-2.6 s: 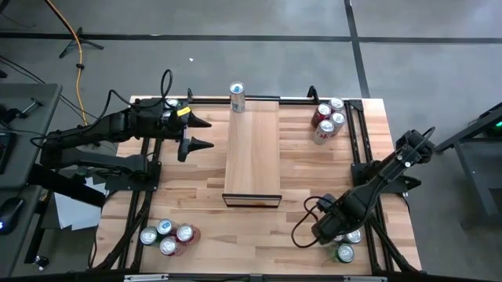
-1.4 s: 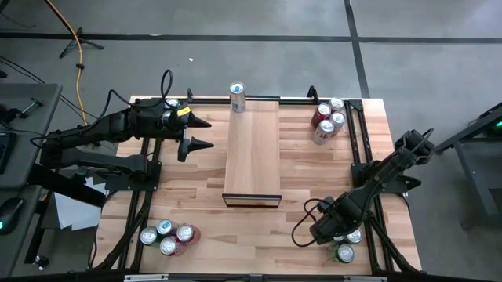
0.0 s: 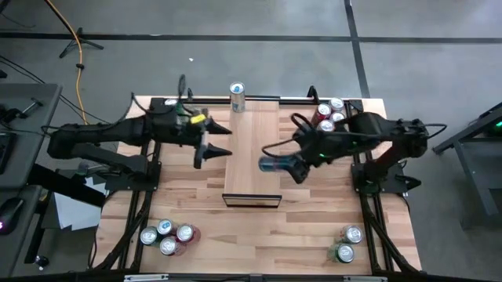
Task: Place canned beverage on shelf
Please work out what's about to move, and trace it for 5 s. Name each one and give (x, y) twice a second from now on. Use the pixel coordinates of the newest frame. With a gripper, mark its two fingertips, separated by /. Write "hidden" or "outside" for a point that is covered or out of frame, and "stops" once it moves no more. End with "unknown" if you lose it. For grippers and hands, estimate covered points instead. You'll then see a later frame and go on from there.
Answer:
slim blue and silver can: (275, 164) (260, 162) (257, 161) (257, 162) (248, 141) (239, 138) (232, 147) (237, 153) (244, 154) (247, 155) (257, 156)
robot's left gripper: (235, 135)/(234, 151) (258, 152)/(256, 169) (261, 159)/(259, 177) (260, 164)/(259, 172) (241, 137)/(242, 145) (237, 132)/(238, 138) (244, 154)/(240, 160) (247, 159)/(241, 163) (257, 160)/(250, 165) (259, 161)/(253, 165) (258, 153)/(246, 157)
robot's right gripper: (284, 166)/(292, 158) (269, 166)/(275, 155) (263, 167)/(267, 155) (265, 167)/(269, 155) (274, 163)/(281, 145) (279, 176)/(287, 161) (253, 153)/(255, 139) (250, 154)/(249, 136) (248, 158)/(245, 139) (247, 157)/(244, 144) (260, 156)/(257, 143)

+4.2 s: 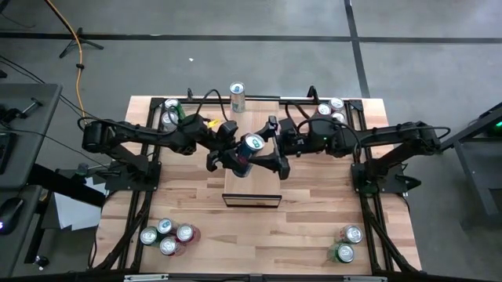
slim blue and silver can: (247, 155) (247, 155) (263, 157) (275, 152) (269, 118) (262, 101) stops
robot's left gripper: (259, 161)/(252, 165) (260, 158)/(252, 163) (251, 143)/(240, 145) (222, 91)/(220, 102) (206, 92)/(212, 105) (202, 85)/(211, 96) (200, 74)/(209, 87) stops
robot's right gripper: (248, 160)/(244, 142) (248, 156)/(245, 143) (268, 155)/(267, 143) (269, 147)/(272, 136) (260, 107)/(267, 100) (256, 97)/(261, 88) (251, 94)/(257, 86) (249, 98)/(256, 88) (258, 96)/(264, 84) (262, 95)/(266, 84) (263, 96)/(266, 87)

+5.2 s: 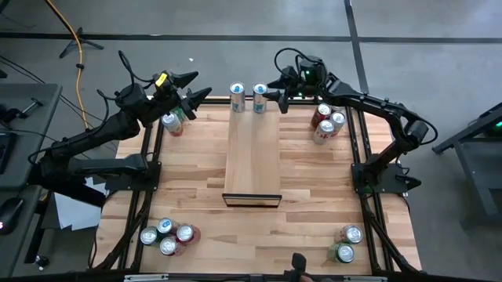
slim blue and silver can: (260, 98) (252, 102) (249, 103) (249, 103) (251, 100) stops
robot's left gripper: (199, 73)/(209, 86) (199, 73)/(209, 86) (200, 77)/(209, 90) (200, 77)/(209, 90) (199, 77)/(209, 90) (199, 77)/(209, 90) (200, 77)/(209, 90) (199, 86)/(207, 100) (199, 99)/(203, 113) (212, 121)/(210, 131) (207, 150)/(211, 162)
robot's right gripper: (263, 95)/(266, 88) (256, 104)/(258, 98) (258, 123)/(260, 119) (250, 116)/(251, 116) (252, 109)/(252, 109) (253, 105)/(253, 105) (253, 105)/(253, 105) (259, 116)/(259, 116) (275, 116)/(275, 116) (275, 125)/(275, 125) (278, 131)/(278, 131)

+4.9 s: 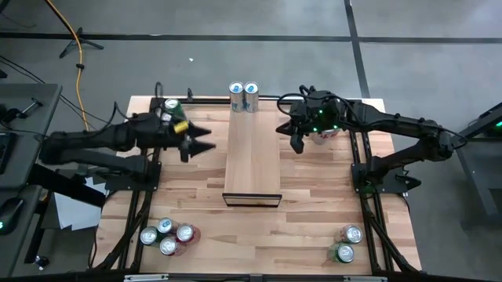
slim blue and silver can: (169, 226) (169, 226) (169, 226) (169, 226) (167, 223) (164, 220) (174, 209) (202, 186) (230, 162) (242, 158) (250, 159)
robot's left gripper: (212, 137)/(214, 148) (169, 195)/(173, 214) (162, 211)/(164, 231) (164, 211)/(165, 230) (165, 213)/(166, 232) (166, 218)/(167, 226) (162, 190)/(164, 198) (187, 170)/(187, 179) (223, 148)/(222, 157) (240, 150)/(238, 159) (242, 149)/(240, 159)
robot's right gripper: (277, 130)/(277, 130) (280, 134)/(280, 134) (280, 134)/(280, 134) (280, 134)/(280, 134) (279, 134)/(279, 134) (279, 134)/(279, 134) (275, 129)/(275, 129) (263, 151)/(262, 145) (254, 170)/(252, 150) (247, 171)/(246, 150) (246, 168)/(246, 153)

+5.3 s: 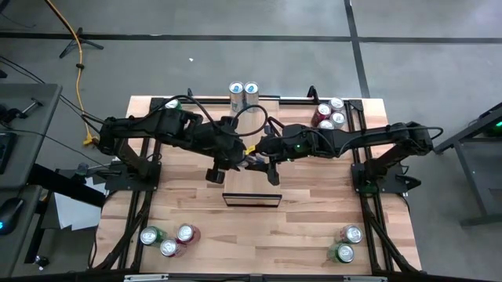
slim blue and silver can: (254, 160) (259, 160) (262, 157) (255, 144) (249, 130) (244, 119) stops
robot's left gripper: (242, 148)/(240, 159) (234, 139)/(232, 159) (208, 125)/(214, 142) (205, 118)/(215, 131) (207, 118)/(216, 132) (207, 118)/(216, 132) (207, 118)/(216, 132) (207, 118)/(216, 132) (206, 116)/(215, 130) (203, 111)/(214, 124) (213, 118)/(223, 129)
robot's right gripper: (246, 167)/(246, 155) (253, 165)/(252, 153) (271, 174)/(270, 163) (250, 132)/(254, 122) (239, 122)/(246, 114) (240, 124)/(247, 116) (240, 124)/(248, 116) (239, 127)/(248, 118) (246, 128)/(255, 117) (263, 124)/(271, 112) (267, 123)/(271, 118)

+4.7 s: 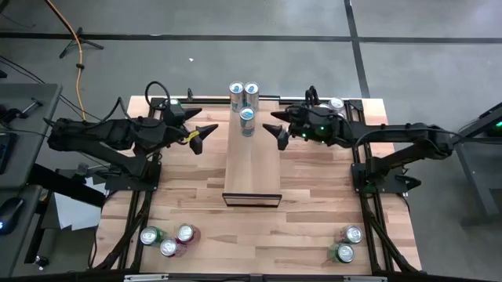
robot's left gripper: (203, 109)/(214, 122) (220, 125)/(227, 130) (236, 125)/(236, 125) (238, 120)/(238, 120) (243, 118)/(243, 118) (233, 110)/(233, 110) (211, 104)/(211, 104) stops
robot's right gripper: (264, 124)/(270, 114) (268, 122)/(268, 121) (260, 121)/(260, 121) (258, 115)/(258, 115) (256, 123)/(256, 123) (261, 125)/(261, 125) (245, 110)/(248, 104) (233, 125)/(242, 107) (236, 128)/(245, 110) (237, 129)/(245, 113) (248, 126)/(253, 115)

